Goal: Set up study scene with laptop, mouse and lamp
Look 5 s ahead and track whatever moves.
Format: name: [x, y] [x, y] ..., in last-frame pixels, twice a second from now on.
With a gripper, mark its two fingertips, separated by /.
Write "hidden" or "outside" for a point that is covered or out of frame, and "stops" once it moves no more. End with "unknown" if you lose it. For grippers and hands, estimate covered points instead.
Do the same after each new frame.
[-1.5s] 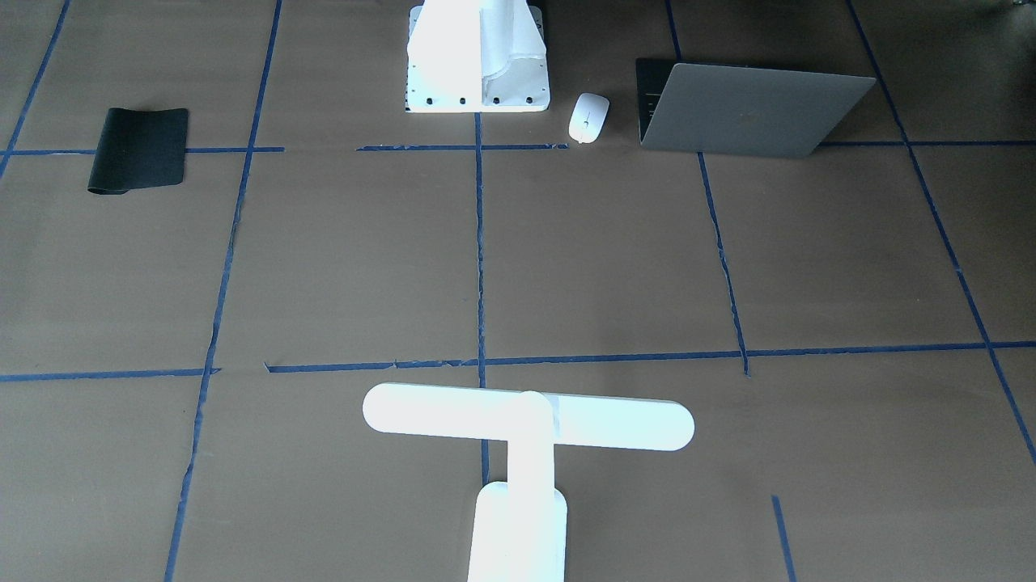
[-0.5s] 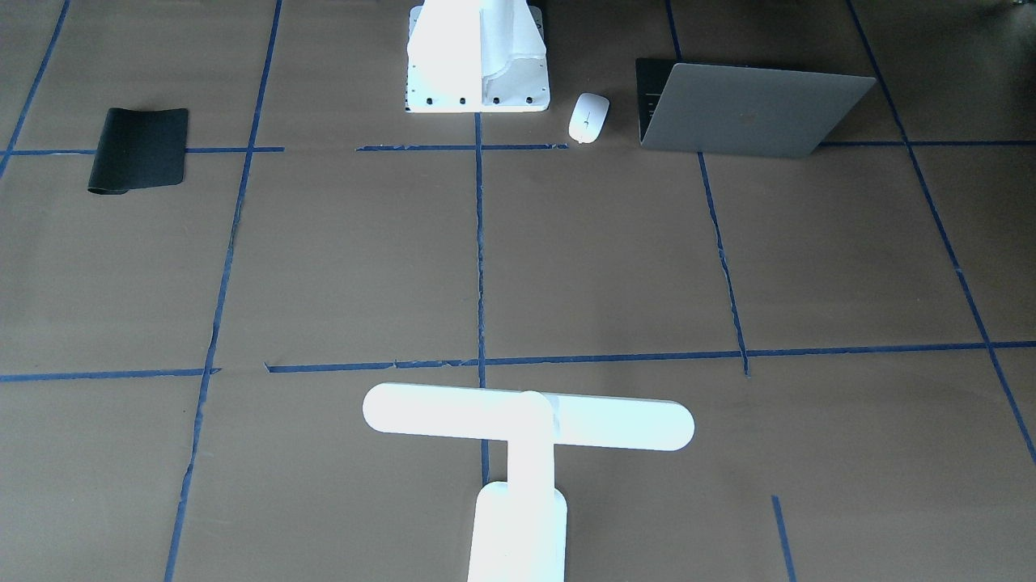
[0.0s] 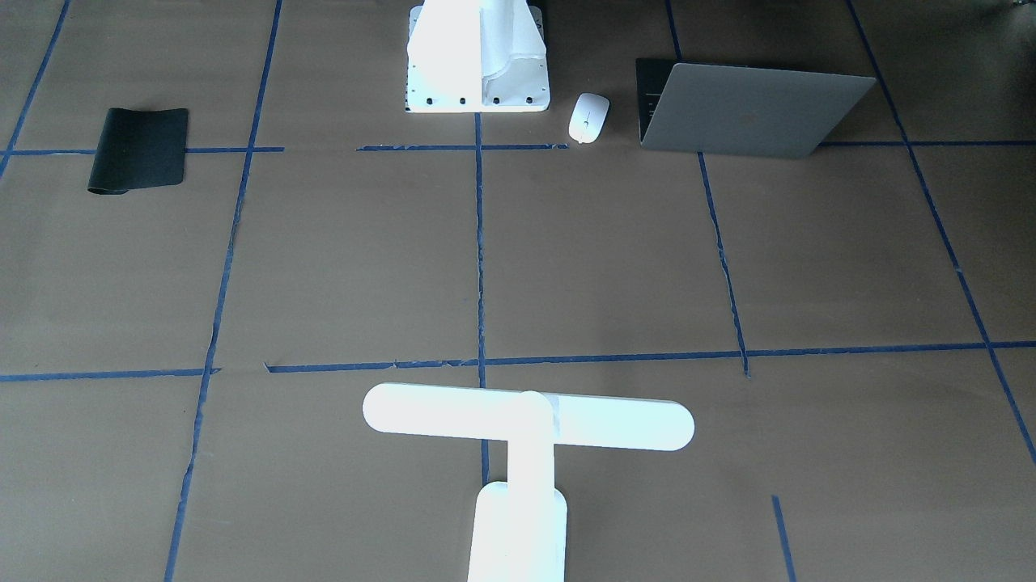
robot's left gripper: outside outside outside outside/[1034, 97] [977, 37]/[942, 69] [922, 22]/[901, 64] [859, 40]/[844, 86] [823, 53]/[817, 100] [793, 57]/[790, 103] [769, 55]/[769, 100] [759, 59]/[761, 93]

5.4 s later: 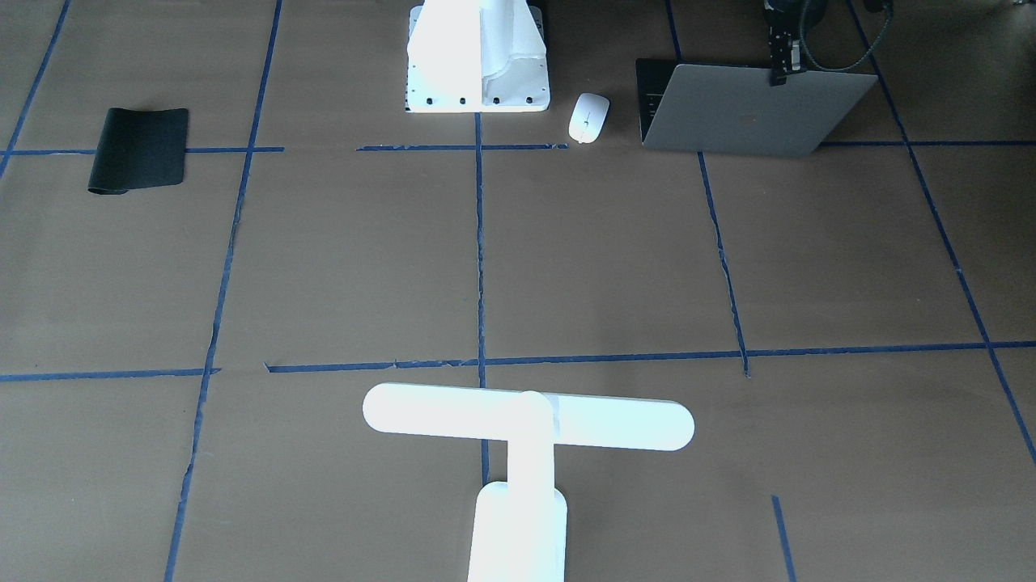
grey laptop: [748, 107] [762, 133] [777, 160] [725, 219] [672, 279] [612, 302] [546, 301] [496, 301] stops
robot's left gripper: [777, 81]/[778, 87] [808, 92]/[809, 94] [816, 124]/[817, 125] [795, 202]/[796, 204] [723, 258]/[724, 261] [603, 282]/[604, 284] [527, 282]/[528, 285] [508, 291]/[509, 295] [500, 260]/[504, 303] [534, 207]/[526, 264] [606, 143]/[575, 186]

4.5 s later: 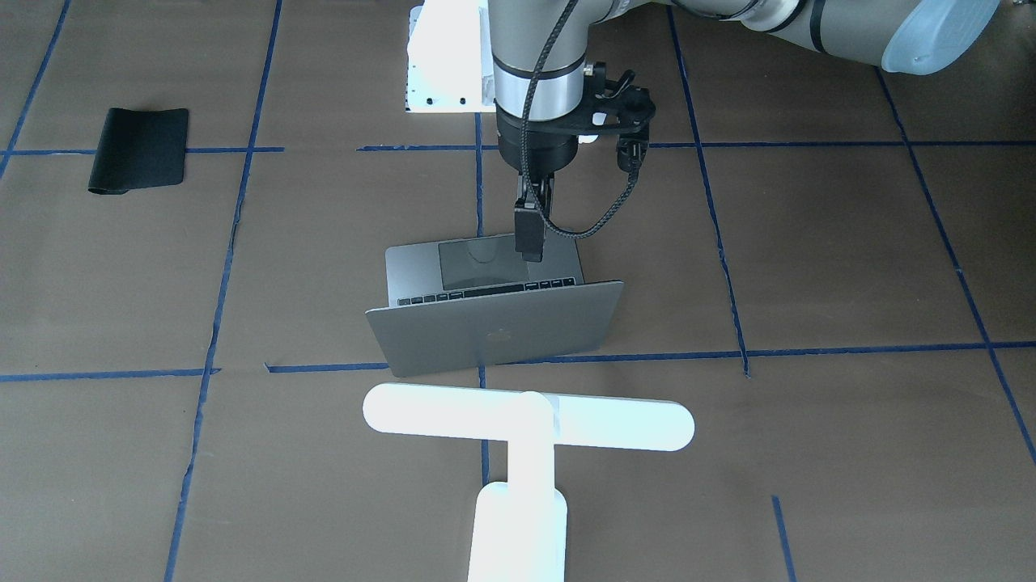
black mouse pad: [139, 150] [139, 150] [139, 150] [139, 150] [139, 150] [139, 150] [140, 151] [143, 152] [145, 153] [195, 177] [250, 203]
robot's left gripper: [541, 201]/[531, 258] [611, 138]/[578, 179] [628, 107]/[584, 137] [621, 94]/[576, 121] [617, 89]/[572, 115] [616, 88]/[571, 115] [614, 87]/[569, 113] [614, 87]/[569, 113] [614, 88]/[569, 114] [619, 91]/[574, 117] [626, 94]/[582, 122]
robot's right gripper: outside outside [56, 201]/outside [107, 158]/[52, 160] [134, 146]/[81, 146] [134, 145]/[81, 144] [127, 146]/[77, 144] [114, 147]/[101, 146] [112, 146]/[111, 146] [157, 158]/[156, 158] [218, 182]/[217, 182]

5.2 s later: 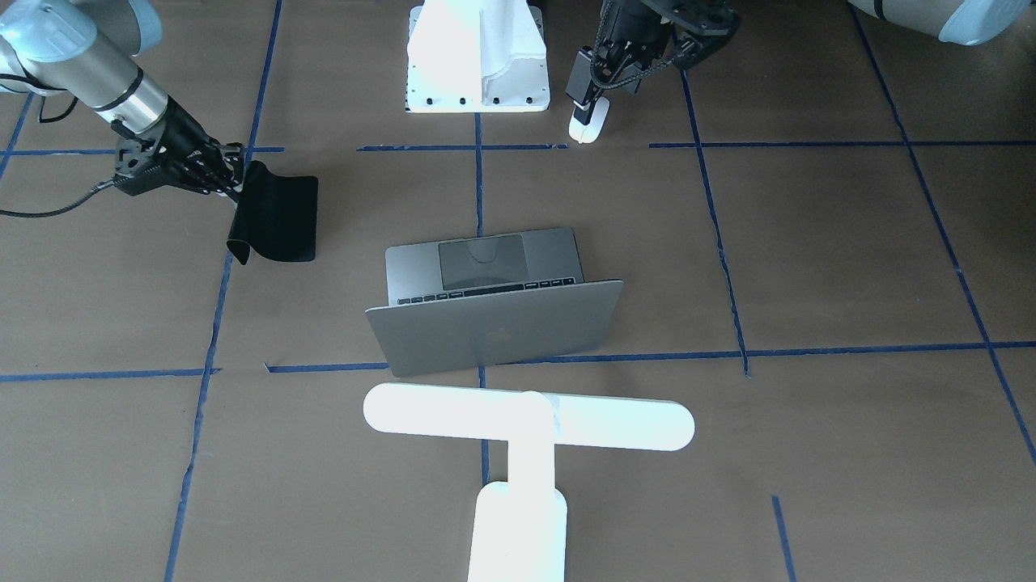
black mouse pad: [274, 215] [321, 253] [351, 283] [343, 294] [333, 296] [322, 297] stops
robot's left gripper: [626, 94]/[582, 122] [627, 94]/[582, 122] [625, 94]/[581, 121] [625, 90]/[581, 117] [625, 91]/[581, 117] [631, 94]/[587, 122] [639, 95]/[589, 117] [634, 98]/[583, 106] [625, 87]/[576, 89] [621, 96]/[574, 97] [618, 111]/[572, 113]
robot's right gripper: [247, 199]/[247, 199] [312, 238]/[312, 238] [324, 276]/[324, 276] [309, 282]/[309, 282] [306, 283]/[302, 283] [324, 279]/[282, 284] [307, 288]/[252, 290] [255, 302]/[194, 302] [189, 284]/[115, 288] [168, 280]/[92, 285] [165, 281]/[89, 285]

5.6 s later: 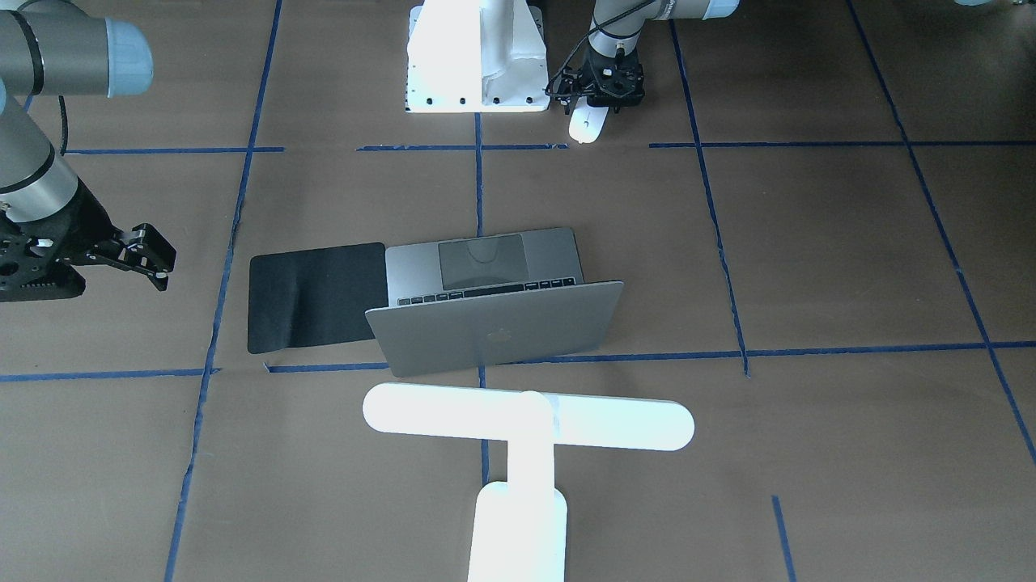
white computer mouse: [589, 118] [587, 119] [578, 122] [554, 130] [474, 168] [384, 217] [357, 247] [331, 277] [336, 289] stops
robot's left gripper: [614, 112]/[569, 113] [601, 113]/[569, 113] [601, 113]/[569, 113] [583, 114]/[548, 115] [497, 157]/[459, 158] [393, 213]/[352, 214] [351, 246]/[310, 246] [353, 269]/[312, 268] [362, 277]/[320, 277] [369, 275]/[311, 276] [378, 278]/[317, 282]
robot's right gripper: [162, 282]/[85, 286] [160, 283]/[83, 286] [158, 284]/[81, 287] [154, 281]/[77, 284] [95, 275]/[14, 281] [15, 262]/outside outside outside stops

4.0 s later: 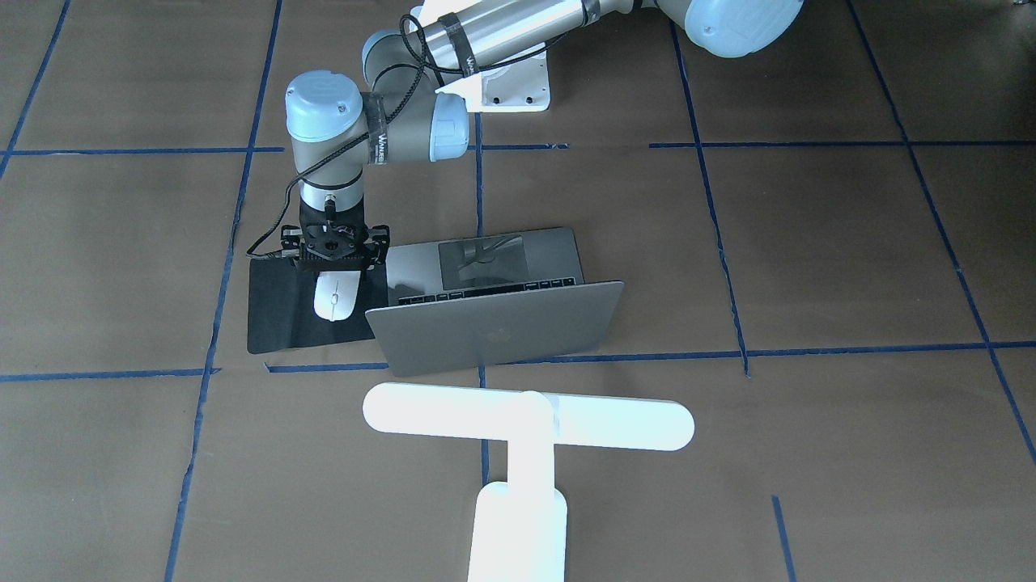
robot's left gripper: [362, 277]/[319, 277] [369, 275]/[310, 276] [382, 277]/[321, 282] [463, 238]/[404, 241] [563, 191]/[504, 189] [691, 191]/[631, 184] [855, 203]/[793, 193] [1019, 223]/[956, 214] outside outside outside

